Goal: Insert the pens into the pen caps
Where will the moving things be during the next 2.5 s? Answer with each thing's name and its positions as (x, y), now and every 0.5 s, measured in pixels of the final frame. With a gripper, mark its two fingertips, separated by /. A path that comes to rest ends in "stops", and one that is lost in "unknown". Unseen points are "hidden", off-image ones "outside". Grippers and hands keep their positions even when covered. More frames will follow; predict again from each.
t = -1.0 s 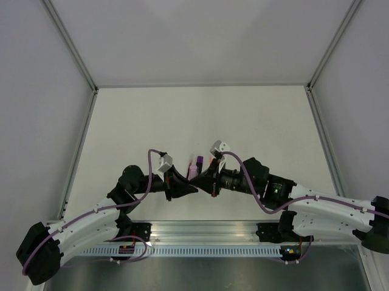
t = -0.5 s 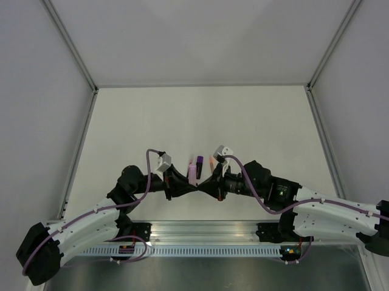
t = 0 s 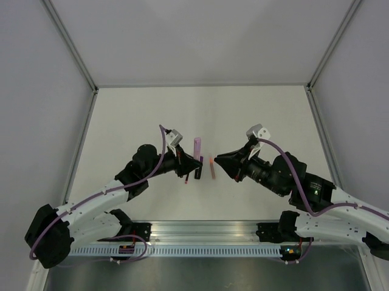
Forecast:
pink highlighter: (197, 150) (186, 157) (187, 162) stops
robot's left gripper: (201, 161)/(201, 162) (185, 170)/(186, 170) (184, 172)/(186, 172) (176, 166)/(182, 166) (164, 153)/(177, 160) (160, 152)/(174, 159)
robot's right gripper: (215, 158)/(216, 156) (221, 160)/(227, 156) (216, 160)/(224, 156) (212, 161)/(220, 156) (205, 159)/(225, 153) (218, 151)/(237, 152)

